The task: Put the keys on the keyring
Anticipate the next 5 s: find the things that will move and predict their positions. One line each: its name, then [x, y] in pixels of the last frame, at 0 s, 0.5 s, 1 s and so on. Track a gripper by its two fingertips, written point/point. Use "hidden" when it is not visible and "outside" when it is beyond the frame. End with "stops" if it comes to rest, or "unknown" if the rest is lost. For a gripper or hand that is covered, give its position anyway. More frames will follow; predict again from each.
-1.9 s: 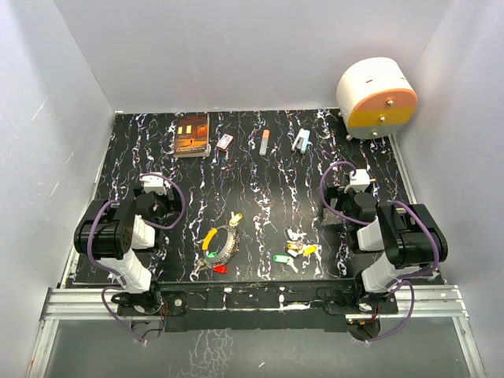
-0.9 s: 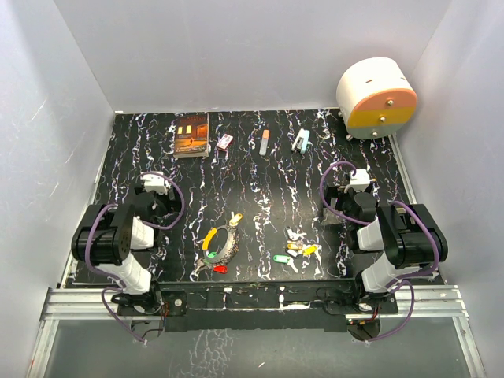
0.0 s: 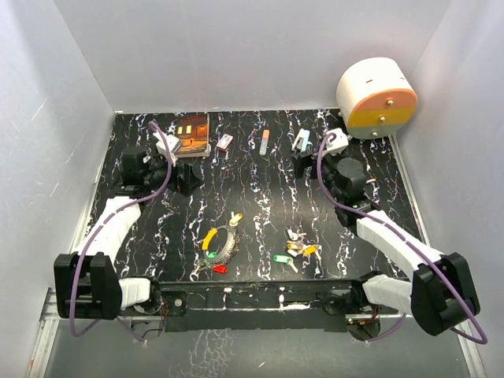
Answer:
large metal keyring with yellow grip and tagged keys: [220, 245] [220, 245] [220, 245] [220, 245] [221, 246] [220, 246] [219, 245] [218, 245] [217, 244] [217, 244] [222, 235]
robot's left gripper: [184, 170]/[203, 181] [180, 179]/[199, 188] [172, 175]/[193, 182] [173, 176]/[194, 183] [184, 179]/[201, 188] [200, 188]/[208, 200] [210, 198]/[212, 211] [213, 207]/[214, 221] [218, 218]/[217, 229] stops
robot's right gripper: [293, 156]/[319, 148] [232, 210]/[244, 202] [221, 219]/[232, 214] [226, 222]/[231, 219] [231, 224]/[231, 223] [224, 225]/[224, 224] [223, 221]/[224, 220] [219, 220]/[219, 220] [216, 217]/[216, 216] stops

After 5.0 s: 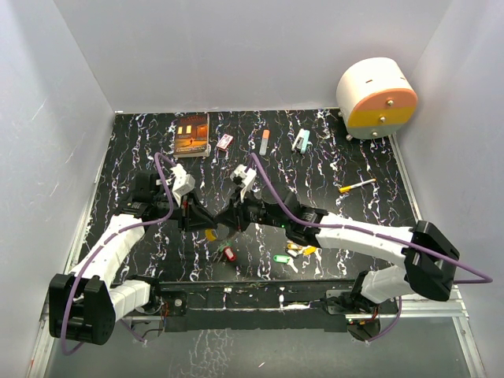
large metal keyring with yellow grip and tagged keys: [223, 234] [219, 232] [217, 232] [214, 236] [213, 237] [214, 238] [211, 236] [204, 232] [207, 218] [212, 213] [218, 217]
robot's left gripper: [218, 222]/[217, 225] [218, 224]/[217, 230] [218, 225]/[217, 231] [217, 225]/[217, 231] [217, 227]/[216, 230] [217, 228]/[217, 230] [216, 230]/[215, 231] [206, 229]/[206, 230] [207, 204]/[208, 205] [216, 206]/[217, 208] [219, 205]/[220, 207]
robot's right gripper: [214, 217]/[215, 216] [214, 217]/[215, 216] [212, 218]/[212, 217] [210, 219]/[211, 219] [209, 222]/[210, 221] [209, 222]/[209, 221] [205, 230]/[212, 218] [233, 211]/[247, 197] [259, 204]/[270, 198] [240, 217]/[244, 211] [239, 214]/[242, 207]

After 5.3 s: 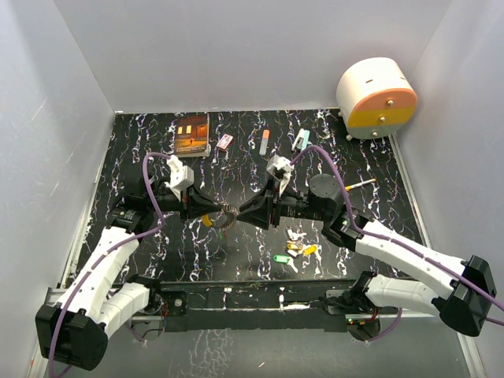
large metal keyring with yellow grip and tagged keys: [220, 217] [221, 222] [223, 226] [224, 228] [224, 230] [221, 238] [218, 246] [224, 245] stops
robot's left gripper: [221, 207]/[222, 208] [224, 213]/[224, 214] [226, 215]/[226, 216] [227, 216]/[227, 217] [227, 217]/[227, 219] [225, 216]/[225, 225] [226, 222]/[226, 228] [231, 226]/[230, 237] [234, 227]/[233, 238] stops
robot's right gripper: [237, 215]/[239, 208] [227, 212]/[229, 206] [220, 213]/[223, 207] [219, 213]/[221, 209] [220, 211]/[221, 210] [222, 216]/[222, 215] [226, 227]/[226, 227] stops

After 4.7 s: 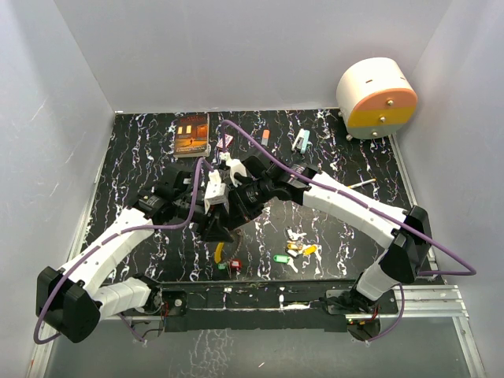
robot's left gripper: [235, 229]/[234, 240] [234, 230]/[233, 237] [233, 231]/[232, 238] [234, 232]/[233, 238] [235, 233]/[234, 238] [236, 231]/[235, 237] [236, 231]/[235, 236] [237, 233]/[236, 237] [237, 237]/[236, 239] stops
robot's right gripper: [229, 227]/[229, 227] [228, 228]/[228, 227] [228, 228]/[228, 228] [230, 229]/[231, 229] [234, 230]/[235, 229] stops

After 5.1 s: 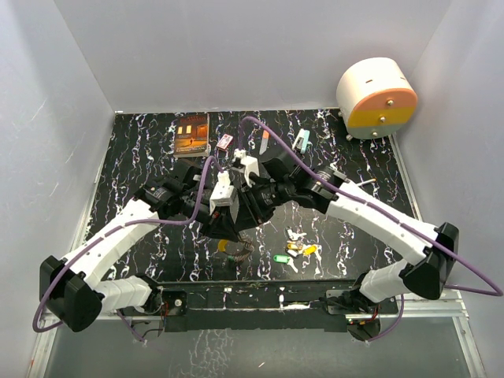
large metal keyring with yellow grip and tagged keys: [236, 248] [239, 247] [248, 236] [251, 235] [251, 234] [247, 225] [251, 236] [245, 240] [249, 239] [247, 244] [249, 244]
robot's left gripper: [240, 238]/[239, 240] [244, 234]/[244, 235] [251, 219]/[251, 220] [253, 214]/[253, 215] [253, 214]/[253, 214] [251, 217]/[250, 222] [250, 223]/[249, 228] [248, 228]/[247, 235] [250, 229]/[249, 235] [250, 233]/[250, 236] [251, 236]/[250, 238]
robot's right gripper: [235, 228]/[237, 226] [244, 220]/[248, 216] [250, 217]/[254, 212] [250, 212]/[253, 208] [251, 210]/[251, 209] [249, 212]/[250, 211] [248, 220]/[249, 220] [246, 228]/[247, 228] stops

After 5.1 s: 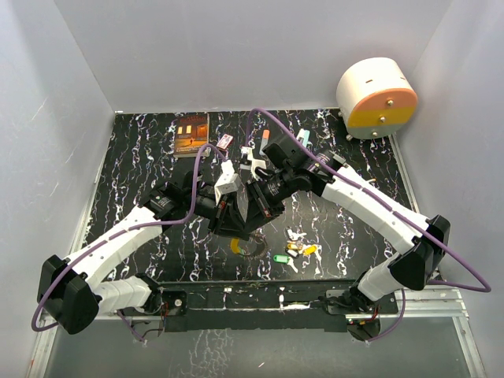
large metal keyring with yellow grip and tagged keys: [249, 244] [251, 245] [249, 246] [258, 230] [261, 226] [263, 224] [263, 224] [262, 225] [261, 226] [261, 227] [255, 228]
robot's left gripper: [251, 236]/[250, 238] [253, 234]/[253, 236] [251, 235]/[251, 236] [255, 215]/[255, 215] [258, 204]/[258, 205] [258, 203]/[258, 203] [259, 203]/[259, 203] [260, 201]/[260, 201] [258, 205]/[258, 208] [259, 214]/[258, 221] [262, 215]/[261, 221]
robot's right gripper: [245, 231]/[246, 231] [248, 217]/[252, 216] [269, 207]/[282, 202] [274, 203]/[282, 198] [260, 198]/[265, 192] [256, 195]/[260, 191] [255, 194]/[258, 191] [254, 193]/[255, 191] [254, 197]/[255, 197] [258, 206]/[259, 205] [257, 211]/[258, 210]

